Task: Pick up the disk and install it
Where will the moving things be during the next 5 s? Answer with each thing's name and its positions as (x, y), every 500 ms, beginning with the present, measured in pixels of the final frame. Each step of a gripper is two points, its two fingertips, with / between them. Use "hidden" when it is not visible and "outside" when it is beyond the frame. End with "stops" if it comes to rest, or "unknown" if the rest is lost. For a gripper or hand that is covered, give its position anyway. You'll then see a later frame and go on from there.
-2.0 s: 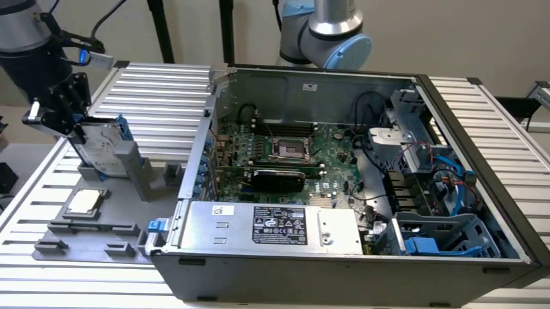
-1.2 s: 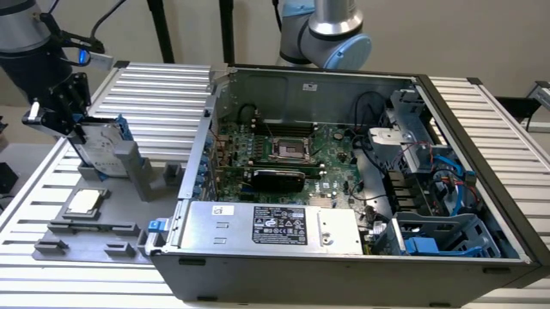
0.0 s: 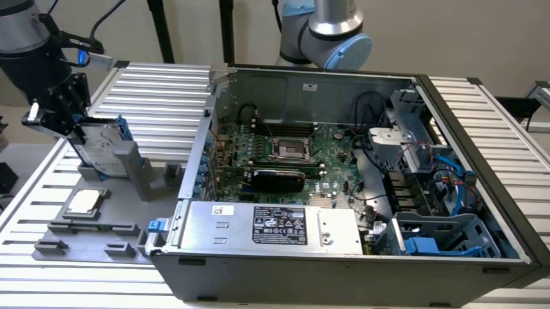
hard disk in blue caddy: (105, 148) (104, 145) (102, 142) (101, 139) (100, 133) (97, 123) (95, 113) (92, 102) (96, 90) (103, 77) (112, 67)
gripper: (86, 131)/(80, 140) (86, 131)/(80, 140) (86, 130)/(80, 139) (82, 124)/(76, 133) (77, 115)/(71, 124) (72, 104)/(65, 113) (68, 93)/(60, 102) (67, 81)/(59, 90) (71, 68)/(64, 77) (80, 55)/(72, 64) (91, 43)/(84, 51)

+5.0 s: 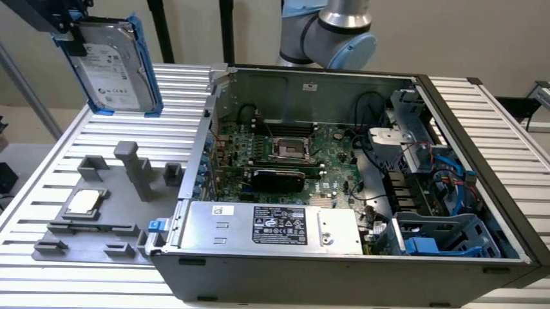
hard disk in blue caddy: (112, 67) (126, 57) (140, 50) (154, 46) (169, 44) (185, 45) (202, 48) (218, 50) (235, 53) (253, 57) (269, 61)
gripper: (91, 43)/(84, 51) (103, 32)/(96, 40) (117, 25)/(111, 34) (133, 22)/(127, 30) (149, 19)/(144, 28) (166, 18)/(161, 27) (182, 20)/(178, 29) (198, 24)/(195, 32) (215, 27)/(212, 36) (232, 31)/(230, 40) (247, 34)/(246, 44)

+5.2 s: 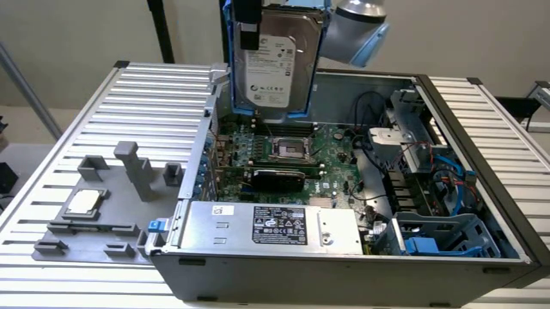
hard disk in blue caddy: (275, 63) (291, 67) (307, 72) (322, 77) (337, 82) (351, 88) (365, 95) (379, 103) (393, 110) (407, 118) (424, 126)
gripper: (253, 36)/(252, 46) (269, 40)/(268, 50) (283, 45)/(284, 55) (297, 50)/(298, 61) (311, 55)/(313, 67) (325, 61)/(327, 73) (339, 67)/(342, 80) (353, 74)/(357, 87) (367, 82)/(372, 95) (382, 90)/(387, 104) (397, 98)/(403, 113)

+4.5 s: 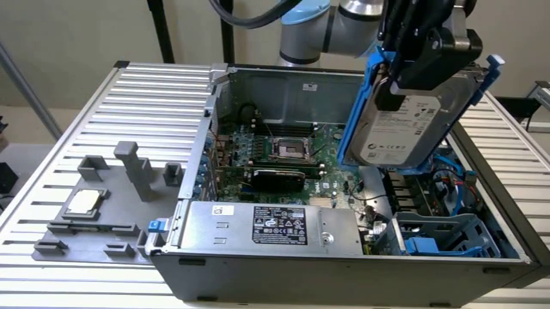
hard disk in blue caddy: (407, 118) (424, 126) (439, 136) (454, 147) (469, 152) (484, 155) (493, 157) (495, 158) (494, 160) (491, 162) (489, 164)
gripper: (382, 90)/(387, 104) (397, 98)/(403, 113) (412, 108)/(419, 124) (427, 118)/(435, 135) (444, 125)/(453, 143) (463, 126)/(474, 143) (477, 126)/(488, 144) (478, 126)/(490, 144) (478, 126)/(490, 144) (478, 127)/(490, 144) (475, 132)/(486, 150)

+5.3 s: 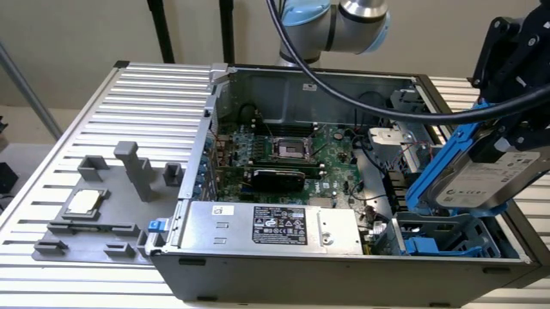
hard disk in blue caddy: (487, 166) (483, 172) (481, 176) (480, 180) (479, 184) (477, 187) (475, 189) (472, 191) (470, 193) (467, 194) (464, 196)
gripper: (472, 136)/(483, 154) (468, 143)/(478, 161) (468, 150)/(478, 168) (468, 153)/(479, 172) (469, 157)/(480, 176) (469, 161)/(479, 179) (468, 164)/(478, 182) (466, 166)/(476, 185) (463, 168)/(473, 186) (461, 169)/(471, 188) (460, 171)/(469, 190)

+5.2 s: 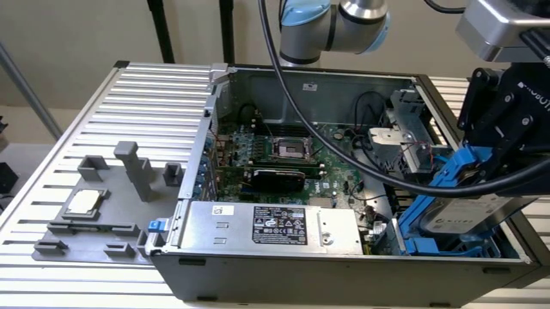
hard disk in blue caddy: (463, 197) (461, 197) (459, 197) (457, 198) (455, 199) (450, 208) (443, 220) (436, 233) (431, 240) stops
gripper: (459, 172)/(468, 190) (456, 173)/(466, 191) (454, 172)/(463, 190) (452, 173)/(461, 191) (451, 175)/(460, 193) (450, 176)/(458, 194) (449, 178)/(457, 195) (447, 175)/(458, 199) (449, 175)/(460, 199) (450, 175)/(462, 199) (454, 183)/(458, 191)

